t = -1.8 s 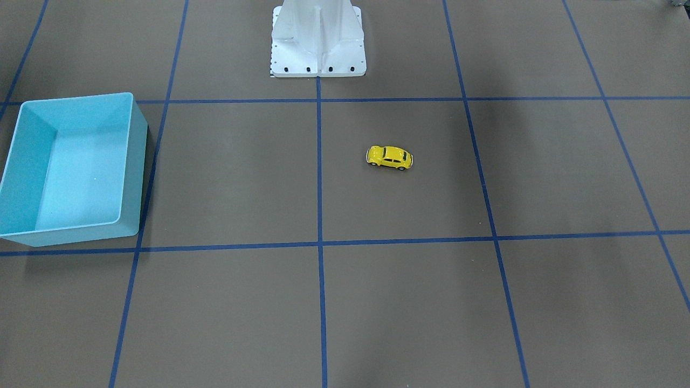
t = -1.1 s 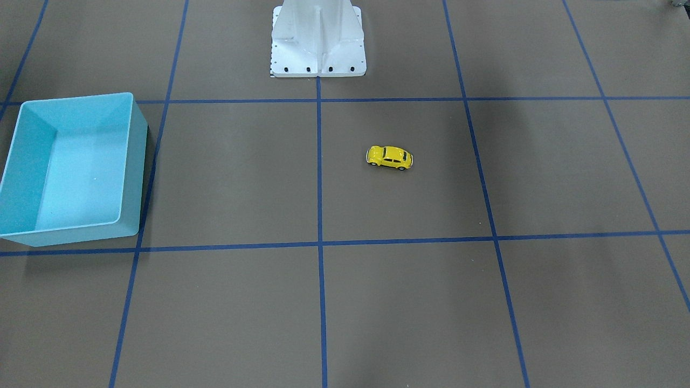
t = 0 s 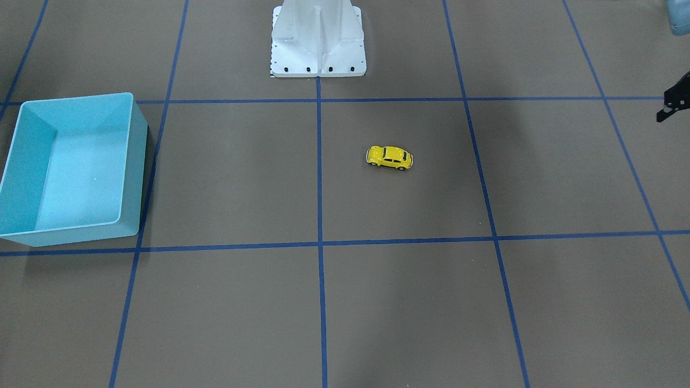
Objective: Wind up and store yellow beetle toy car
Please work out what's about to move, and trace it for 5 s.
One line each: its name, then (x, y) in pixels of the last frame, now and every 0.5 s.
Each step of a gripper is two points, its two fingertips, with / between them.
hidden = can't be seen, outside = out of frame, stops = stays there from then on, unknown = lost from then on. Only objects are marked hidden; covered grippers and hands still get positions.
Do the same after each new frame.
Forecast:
robot's left gripper: outside/(659, 120) (605, 154)/(565, 127) (464, 143)/(441, 107) (388, 136)/(374, 99) (376, 132)/(366, 98) (387, 148)/(393, 115) (389, 159)/(391, 126) (380, 166)/(381, 136) (375, 165)/(377, 135) (376, 170)/(379, 142) (376, 170)/(379, 149)

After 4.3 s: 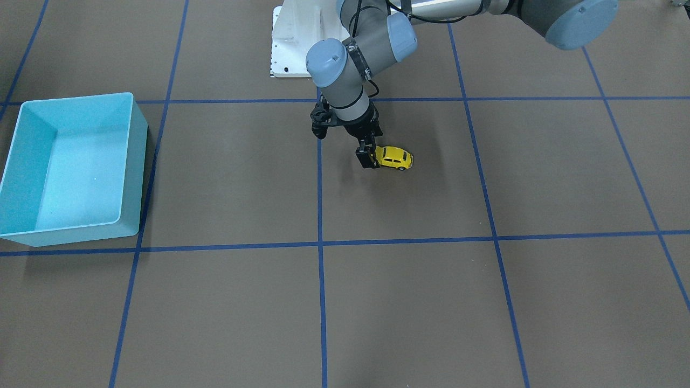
yellow beetle toy car: (389, 157) (396, 157) (403, 156) (409, 155) (434, 161) (458, 166) (461, 170) (464, 174) (467, 176) (471, 178) (473, 180)
robot's left gripper: (375, 166)/(377, 137) (376, 171)/(379, 146) (376, 166)/(377, 150) (394, 164)/(394, 148) (433, 169)/(430, 153) (452, 177)/(449, 159) (450, 179)/(448, 161) (453, 182)/(451, 165) (458, 183)/(457, 166) (461, 185)/(460, 168) (463, 187)/(461, 170)

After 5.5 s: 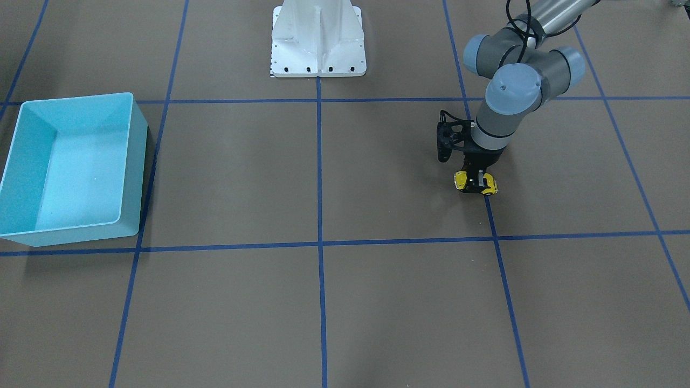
yellow beetle toy car: (475, 182) (479, 183) (483, 184) (490, 184) (498, 183) (506, 182) (515, 181) (523, 180) (531, 180) (538, 179) (545, 179)
robot's left gripper: (465, 191)/(463, 174) (470, 193)/(468, 176) (474, 193)/(472, 176) (480, 192)/(478, 175) (489, 191)/(487, 174) (495, 190)/(493, 173) (504, 188)/(502, 172) (512, 188)/(511, 172) (519, 188)/(518, 171) (526, 187)/(525, 170) (532, 188)/(531, 171)

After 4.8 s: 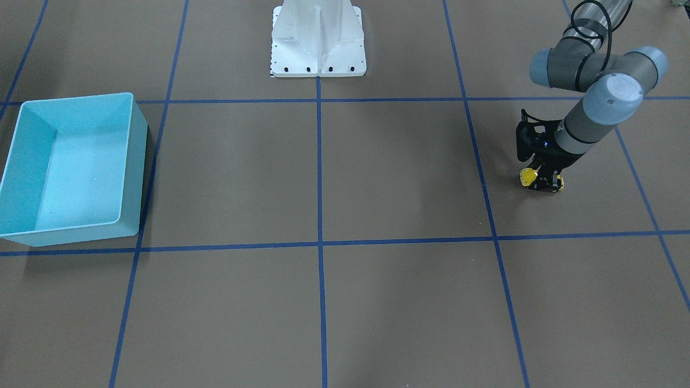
yellow beetle toy car: (542, 179) (550, 179) (558, 178) (555, 178) (506, 175) (384, 166) (263, 156) (196, 152) (169, 150) stops
robot's left gripper: (529, 188)/(528, 171) (538, 187)/(537, 171) (549, 188)/(548, 172) (552, 188)/(551, 171) (554, 194)/(553, 162) (561, 195)/(558, 164) (584, 200)/(569, 168) (628, 189)/(587, 175) (664, 182)/(623, 182) outside/(673, 179) outside
robot's right gripper: outside outside outside outside outside outside outside outside outside outside (109, 102)/(62, 134)

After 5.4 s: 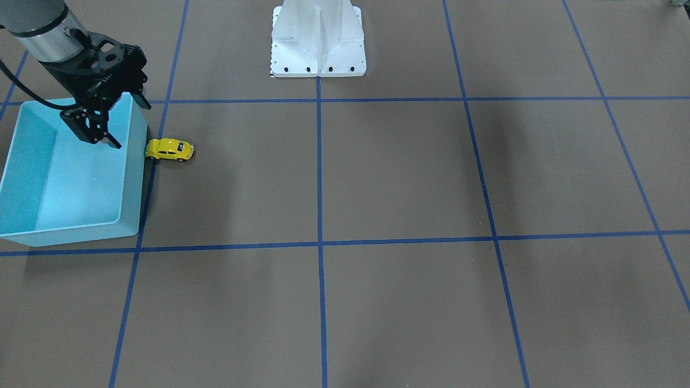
yellow beetle toy car: (169, 150) (169, 150) (169, 150) (169, 150) (169, 150) (169, 147) (167, 139) (165, 131) (95, 125) (76, 138) (82, 159)
robot's right gripper: (144, 112)/(116, 148) (175, 121)/(162, 155) (175, 125)/(166, 157) (173, 134)/(165, 166) (172, 137)/(164, 168) (175, 140)/(169, 166) (181, 133)/(178, 149) (179, 127)/(173, 146) (95, 112)/(91, 132) (60, 147)/(59, 166) (71, 162)/(71, 180)

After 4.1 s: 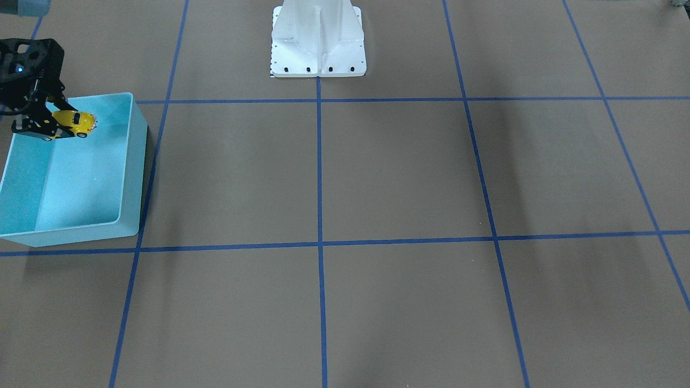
yellow beetle toy car: (71, 123) (78, 144) (84, 164) (88, 176) stops
robot's right gripper: (76, 117)/(73, 137) (63, 156)/(62, 174) (73, 162)/(74, 180) (77, 154)/(78, 183) (33, 152)/(15, 191) outside outside outside outside outside outside

